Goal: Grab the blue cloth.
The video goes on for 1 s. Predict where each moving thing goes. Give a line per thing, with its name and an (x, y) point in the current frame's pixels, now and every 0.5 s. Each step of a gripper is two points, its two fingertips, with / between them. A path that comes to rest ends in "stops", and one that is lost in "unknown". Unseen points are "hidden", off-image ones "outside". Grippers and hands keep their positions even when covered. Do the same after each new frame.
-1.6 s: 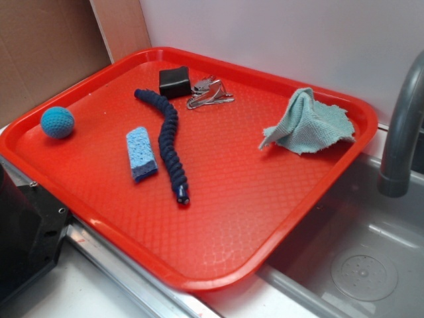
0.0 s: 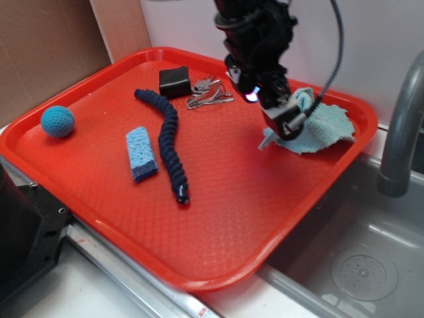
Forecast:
robot's right gripper: (260, 99)/(288, 124) (307, 103)/(335, 135) (307, 112)/(323, 128)

